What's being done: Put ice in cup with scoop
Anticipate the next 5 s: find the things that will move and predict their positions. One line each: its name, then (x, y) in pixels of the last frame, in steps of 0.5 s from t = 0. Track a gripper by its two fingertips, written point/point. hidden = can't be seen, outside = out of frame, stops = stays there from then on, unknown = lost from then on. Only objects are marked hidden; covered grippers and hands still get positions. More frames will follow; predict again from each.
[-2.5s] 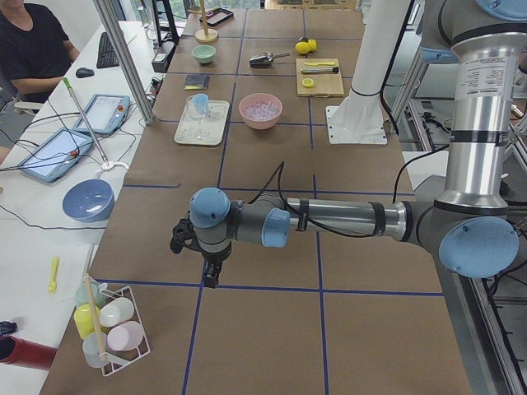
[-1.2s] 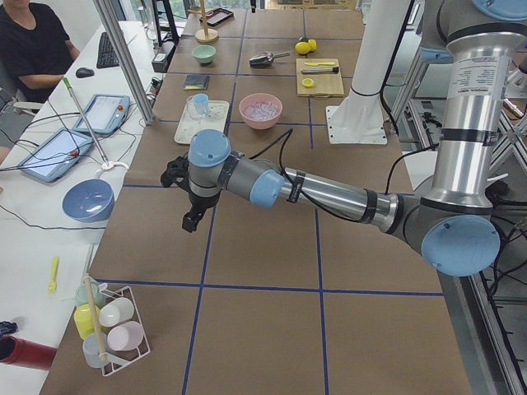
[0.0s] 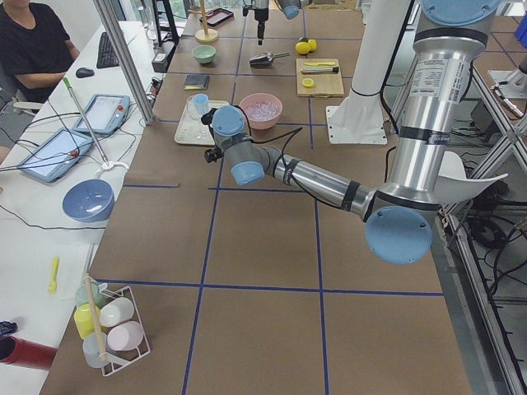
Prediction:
metal scoop: (265, 59) (265, 59) (265, 59) (265, 59) (262, 55) (258, 50) (254, 46) (247, 41) (241, 37) (237, 36) (240, 41)
robot's left gripper: (216, 159)/(238, 150) (218, 158)/(241, 148) (218, 158)/(241, 149) (218, 160)/(240, 152) (217, 161)/(240, 152) (217, 159)/(240, 151) (219, 149)/(242, 142) (228, 143)/(250, 136) (229, 139)/(251, 132) (230, 139)/(252, 132) (231, 135)/(252, 128)
robot's right gripper: (261, 46)/(263, 40) (275, 55)/(275, 48) (281, 62)/(281, 54) (282, 63)/(282, 55) (283, 61)/(283, 55) (281, 58)/(281, 56) (273, 50)/(272, 48) (267, 45)/(265, 44) (259, 41)/(258, 39) (254, 41)/(253, 39) (253, 43)/(251, 41)

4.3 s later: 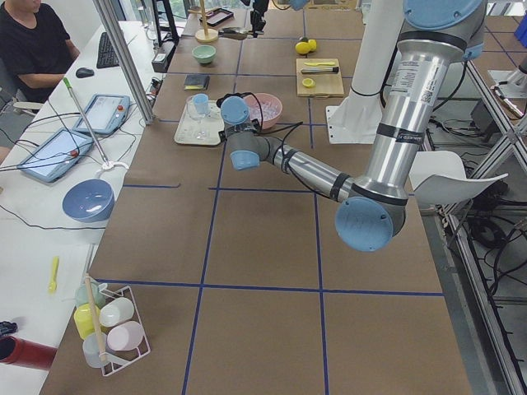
metal scoop: (236, 34) (239, 39) (243, 44) (249, 53) (256, 61) (262, 66) (266, 67) (264, 67) (261, 67) (260, 71) (258, 74)
robot's left gripper: (230, 139)/(251, 132) (230, 138)/(252, 131) (233, 129)/(254, 124) (242, 125)/(262, 121) (248, 128)/(268, 125) (255, 132)/(274, 129) (260, 130)/(279, 128) (261, 130)/(279, 127) (258, 130)/(277, 127) (253, 129)/(271, 127) (252, 130)/(270, 127)
robot's right gripper: (255, 39)/(254, 37) (254, 44)/(252, 41) (257, 43)/(254, 41) (265, 42)/(261, 40) (269, 49)/(265, 48) (270, 51)/(266, 49) (272, 48)/(267, 47) (267, 48)/(263, 47) (265, 47)/(260, 46) stops

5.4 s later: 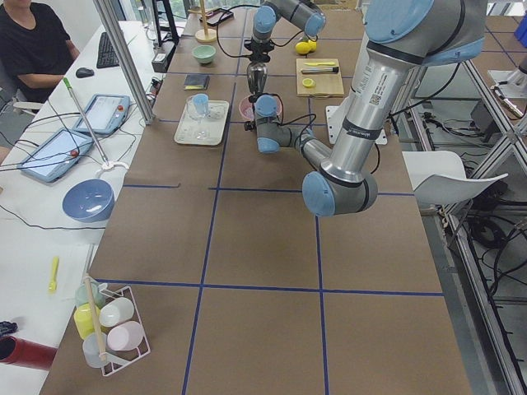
metal scoop: (257, 77) (257, 82) (258, 87) (258, 91) (260, 94) (261, 98) (261, 100) stops
robot's right gripper: (260, 54)/(256, 53) (260, 56)/(256, 56) (260, 62)/(255, 61) (261, 64)/(256, 64) (263, 67)/(258, 67) (262, 72)/(258, 72) (261, 77)/(257, 77) (261, 80)/(257, 80) (261, 83)/(257, 83) (262, 86)/(258, 86) (262, 89)/(258, 88)

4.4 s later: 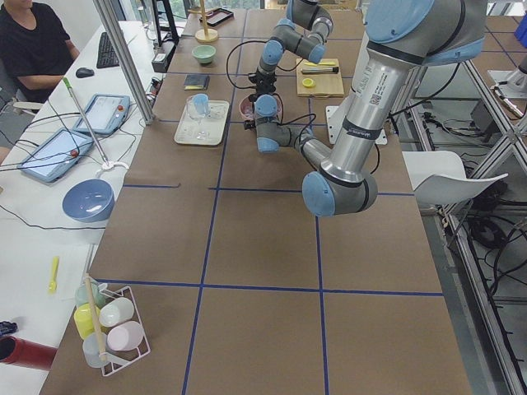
metal scoop: (261, 104) (259, 102) (258, 101) (258, 100) (253, 92) (248, 83) (240, 75) (230, 68) (223, 64) (222, 69) (220, 73)
robot's left gripper: (251, 128)/(269, 125) (250, 127)/(268, 124) (248, 127)/(267, 125) (247, 128)/(266, 125) (247, 127)/(266, 124) (242, 132)/(261, 129) (219, 149)/(239, 143) (193, 158)/(214, 151) (181, 175)/(202, 165) (182, 195)/(203, 182) (182, 203)/(202, 189)
robot's right gripper: (262, 86)/(258, 86) (262, 88)/(258, 88) (262, 93)/(258, 92) (262, 94)/(258, 93) (260, 90)/(256, 89) (257, 80)/(253, 79) (249, 63)/(245, 61) (245, 60)/(242, 58) (242, 62)/(239, 60) (243, 67)/(240, 65) (236, 70)/(234, 68)

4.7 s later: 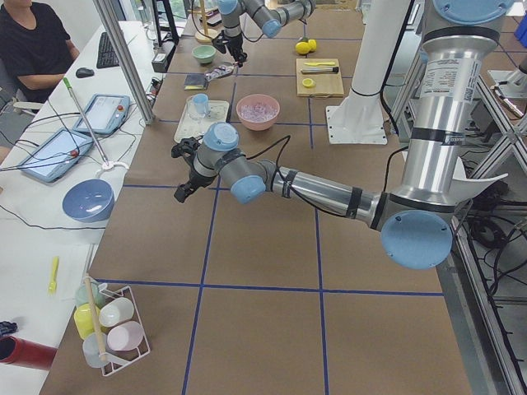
metal scoop: (221, 72) (219, 74) (216, 76) (213, 78) (214, 76) (215, 74) (216, 72) (215, 72) (215, 72) (216, 65) (217, 56)
robot's left gripper: (181, 200)/(202, 186) (183, 204)/(203, 190) (183, 205)/(203, 191) (184, 205)/(204, 191) (187, 204)/(208, 189) (188, 203)/(208, 189) (188, 203)/(208, 188) (191, 206)/(211, 190) (190, 205)/(211, 190) (190, 205)/(210, 190) (192, 218)/(209, 200)
robot's right gripper: (241, 67)/(239, 65) (234, 72)/(231, 70) (236, 70)/(233, 68) (235, 70)/(232, 67) (236, 64)/(233, 62) (237, 60)/(234, 57) (236, 58)/(233, 55) (235, 57)/(232, 55) (235, 55)/(231, 53) (235, 53)/(232, 51) (236, 42)/(233, 40)

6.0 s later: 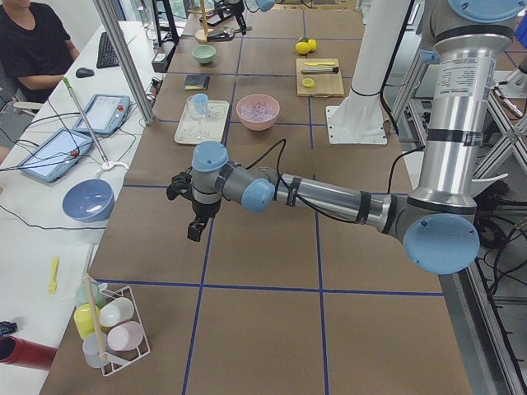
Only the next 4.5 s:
metal scoop: (224, 35) (238, 41) (252, 48) (263, 53) (264, 56) stops
robot's left gripper: (197, 239)/(211, 218) (199, 242)/(213, 220) (198, 241)/(212, 220) (197, 240)/(211, 218) (196, 238)/(210, 217) (195, 237)/(210, 216) (195, 237)/(209, 216) (195, 238)/(210, 216) (201, 249)/(214, 226) (209, 281)/(222, 254)
robot's right gripper: (246, 35)/(244, 33) (266, 40)/(266, 38) (276, 47)/(276, 45) (283, 56)/(283, 54) (284, 58)/(284, 56) (283, 60)/(282, 55) (280, 58)/(278, 49) (266, 40)/(266, 31) (258, 21)/(258, 13) (260, 12)/(259, 5)

